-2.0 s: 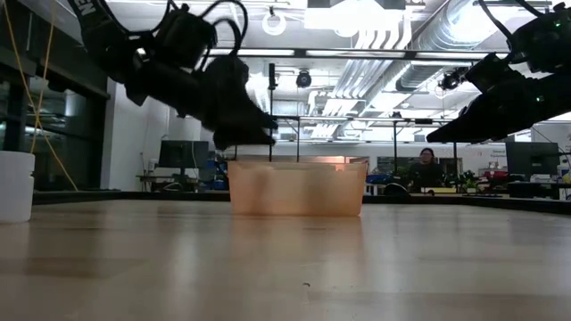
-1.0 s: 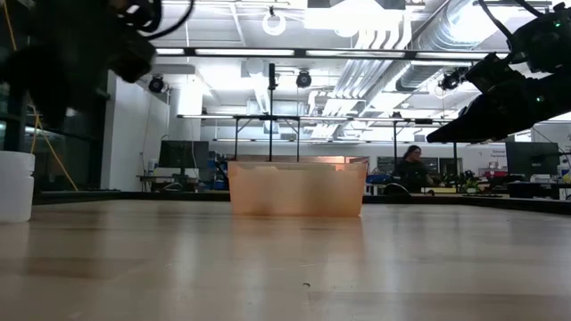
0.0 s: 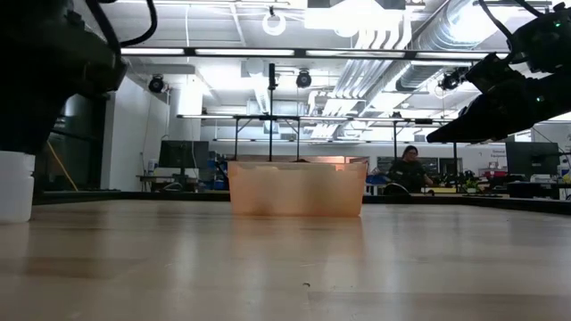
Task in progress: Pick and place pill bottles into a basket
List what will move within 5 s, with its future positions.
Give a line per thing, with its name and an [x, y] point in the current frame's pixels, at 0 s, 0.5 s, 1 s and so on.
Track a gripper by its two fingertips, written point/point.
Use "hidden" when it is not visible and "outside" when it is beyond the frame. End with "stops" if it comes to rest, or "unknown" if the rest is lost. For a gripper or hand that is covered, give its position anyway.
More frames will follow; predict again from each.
white pill bottle: [13, 187] [10, 187] [15, 187] [213, 100] hidden hidden hidden hidden hidden hidden hidden
robot's left gripper: [10, 156]/[34, 154] outside/[16, 184] [3, 187]/[12, 186] [234, 94]/[240, 86] [264, 132]/[269, 127] [263, 164]/[268, 163] [256, 181]/[260, 180] [250, 177]/[256, 176] [196, 129]/[207, 126] [65, 120]/[70, 120] outside

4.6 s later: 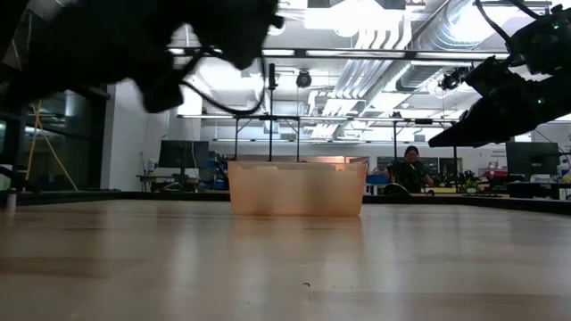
clear pill bottle: hidden hidden hidden hidden [82, 205] [103, 202] [120, 200] [137, 190] [284, 81] [306, 119] [299, 151]
robot's left gripper: [3, 109]/[2, 110] outside outside outside [62, 176]/[46, 195] [137, 187]/[130, 203] [126, 212]/[118, 221] [141, 203]/[136, 207] [289, 89]/[293, 84] [313, 115]/[318, 111] [304, 150]/[310, 146]

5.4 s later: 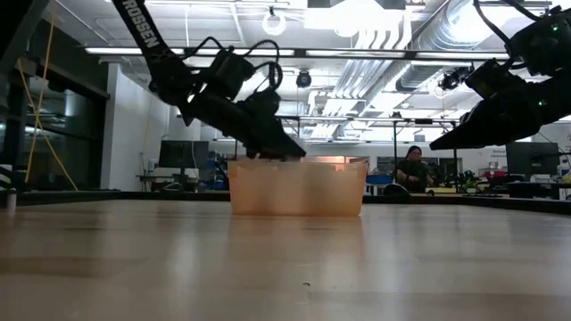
robot's left gripper: [300, 159]/[305, 155] [303, 159]/[308, 157] [301, 160]/[307, 160] [287, 173]/[295, 173] [286, 174]/[295, 174] [287, 158]/[299, 157] [263, 119]/[263, 118] [189, 77]/[188, 76] [157, 83]/[156, 81] [137, 86]/[135, 84] [130, 83]/[128, 80]
robot's right gripper: [432, 146]/[430, 146] [432, 146]/[430, 146] [432, 146]/[430, 146] [432, 146]/[430, 146] [432, 146]/[430, 146] [432, 146]/[430, 146] [432, 147]/[431, 148] [431, 147]/[430, 147] [429, 120]/[426, 122] [431, 83]/[427, 86] [444, 80]/[440, 83]

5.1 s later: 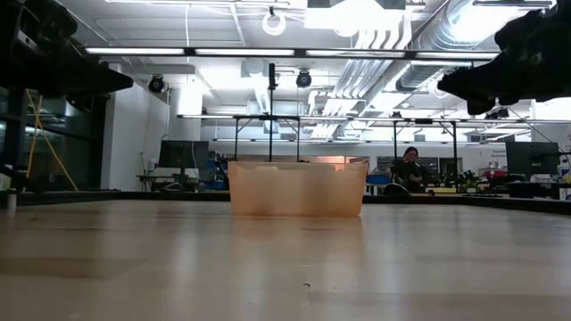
robot's left gripper: [130, 83]/[129, 81] [141, 77]/[141, 76] [147, 95]/[146, 94] [134, 68]/[132, 66] [139, 71]/[127, 65] stops

